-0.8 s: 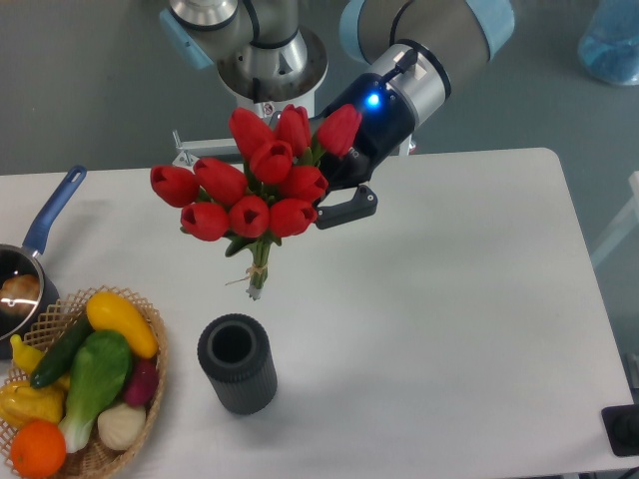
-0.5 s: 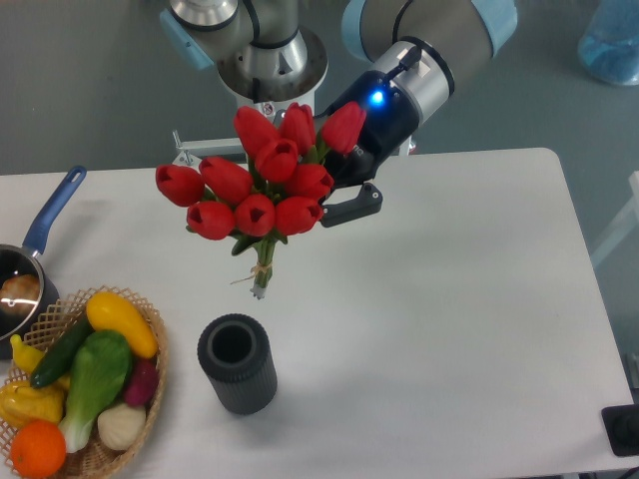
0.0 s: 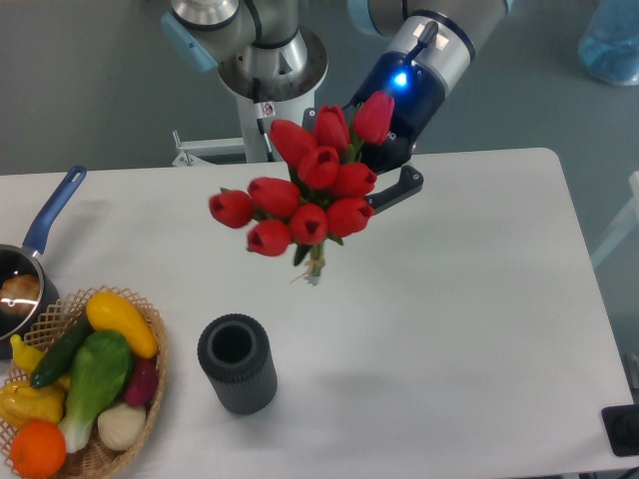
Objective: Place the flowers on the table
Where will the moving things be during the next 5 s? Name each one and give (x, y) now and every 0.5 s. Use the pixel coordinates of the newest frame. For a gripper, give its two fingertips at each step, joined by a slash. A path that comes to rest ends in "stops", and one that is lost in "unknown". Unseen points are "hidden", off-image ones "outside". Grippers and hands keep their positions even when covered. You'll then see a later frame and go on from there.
red tulip bouquet: (310, 192) (363, 234) (388, 270) (376, 299) (367, 319) (365, 323) (361, 327) (357, 331) (355, 333) (356, 336) (363, 344)
gripper: (315, 232)/(289, 214) (395, 247)/(368, 240) (428, 262)/(404, 259) (398, 286)/(377, 281) (386, 296)/(367, 292) (387, 298)/(369, 293) (379, 304)/(361, 300) (372, 310)/(353, 306) (372, 312)/(351, 307) (375, 312)/(348, 306) (389, 312)/(339, 300)

